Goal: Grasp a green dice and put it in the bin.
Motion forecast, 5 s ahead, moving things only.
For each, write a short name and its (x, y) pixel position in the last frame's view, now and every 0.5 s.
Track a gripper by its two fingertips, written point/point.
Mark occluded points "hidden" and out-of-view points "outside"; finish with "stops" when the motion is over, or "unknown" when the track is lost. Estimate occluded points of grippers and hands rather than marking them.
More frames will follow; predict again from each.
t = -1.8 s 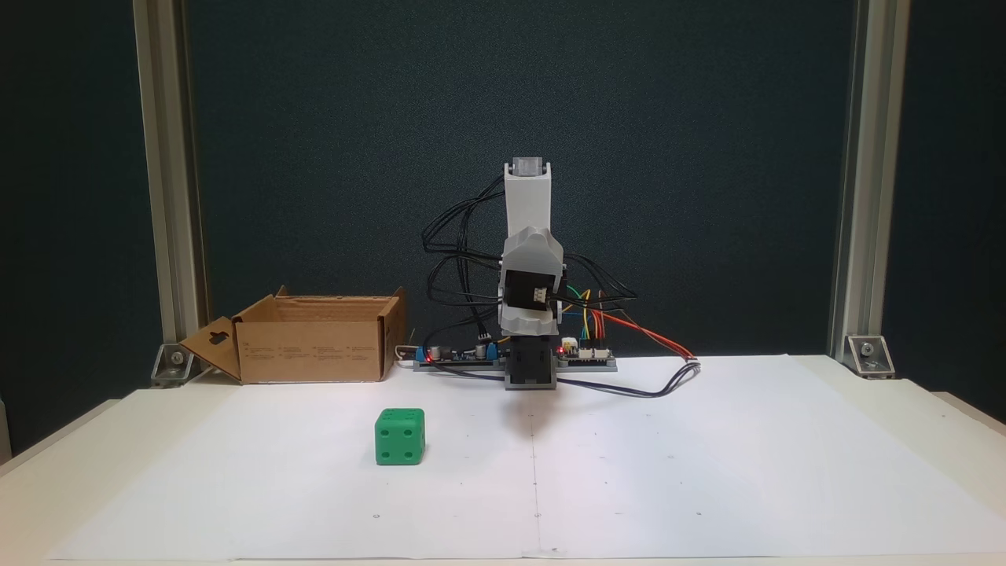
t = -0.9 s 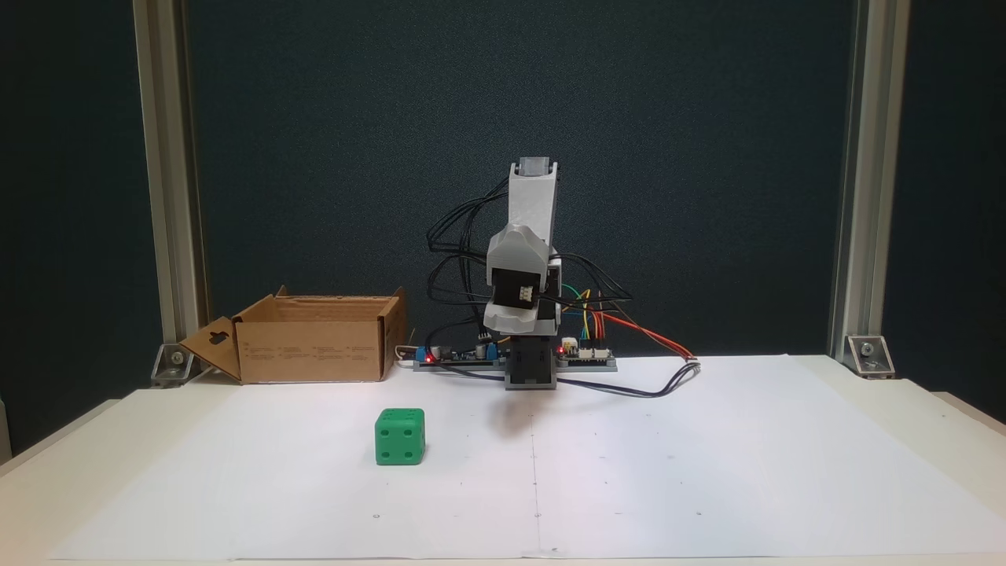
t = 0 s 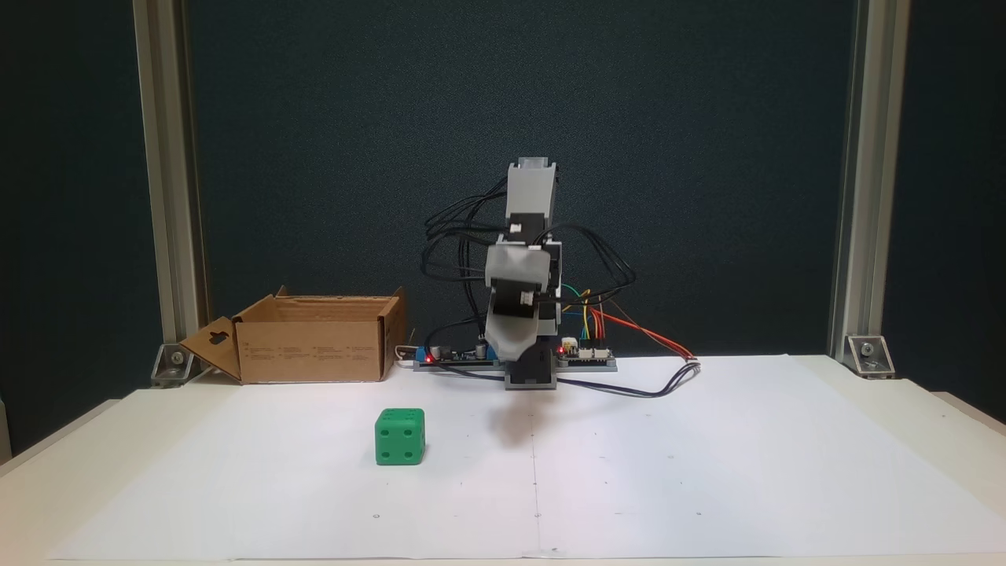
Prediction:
gripper: (522, 241)/(518, 311) (509, 271)/(519, 319) (435, 283)/(471, 292) (425, 281)/(453, 283) (433, 305)/(447, 299) (398, 368)/(418, 352) (370, 389)/(394, 371) (375, 389)/(397, 371) (381, 404)/(402, 383) (377, 443)/(398, 416) (380, 473)/(400, 444)

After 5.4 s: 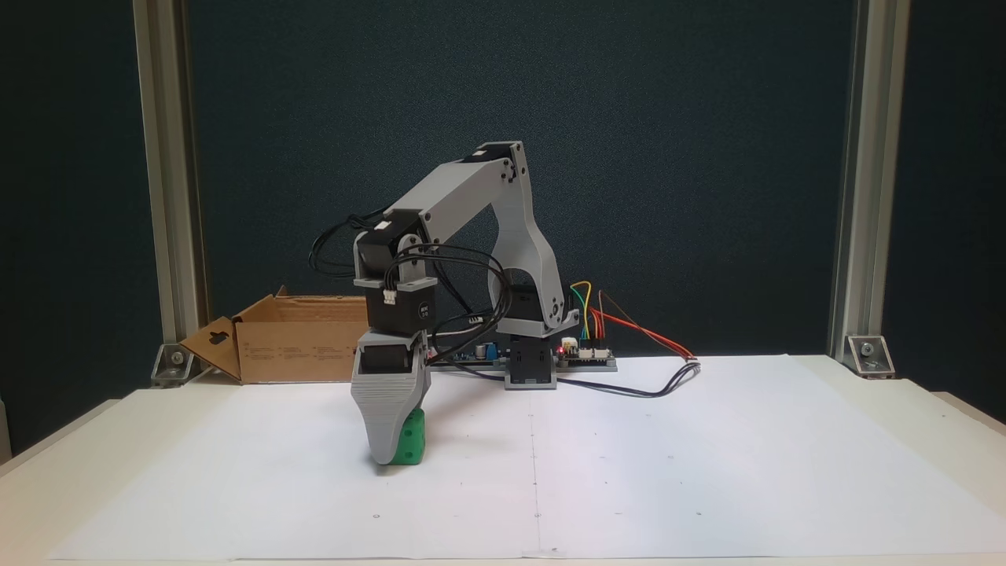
green dice: (399, 437) (399, 437) (400, 422) (403, 346) (406, 269) (368, 222) (329, 256) hidden hidden hidden hidden
gripper: (377, 477)/(398, 448) (377, 481)/(397, 453) (384, 485)/(397, 467) (379, 461)/(390, 451) (388, 285)/(408, 290) (317, 224)/(344, 235) (291, 264)/(313, 271) (301, 307)/(322, 311) (237, 270)/(278, 290) (208, 129)/(257, 190) (573, 119)/(573, 189)

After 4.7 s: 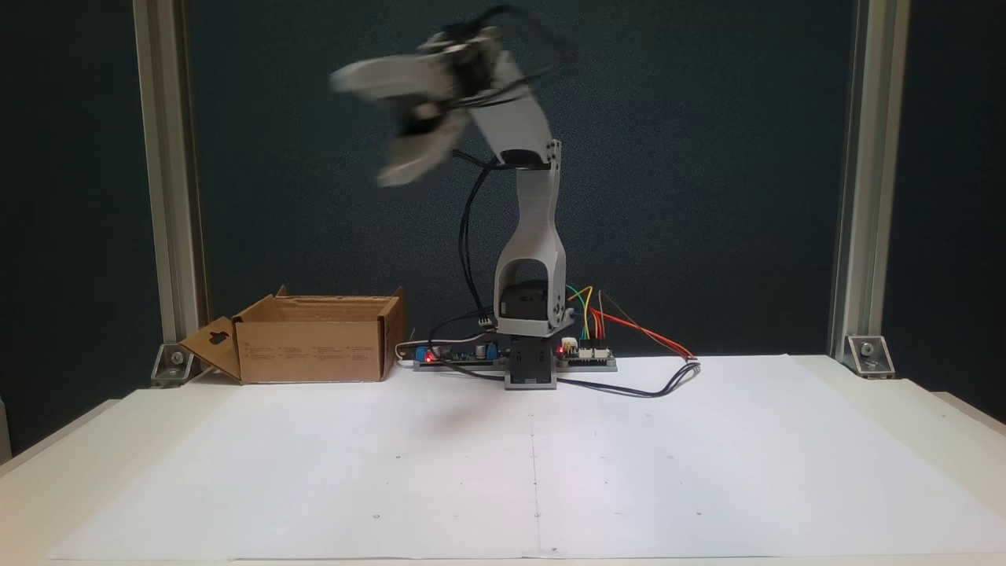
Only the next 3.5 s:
gripper: (343, 57)/(378, 136) (605, 171)/(599, 234) (544, 224)/(550, 291) (539, 184)/(547, 259) (535, 205)/(543, 277) (534, 237)/(542, 306) (524, 230)/(532, 298) (523, 225)/(531, 293)

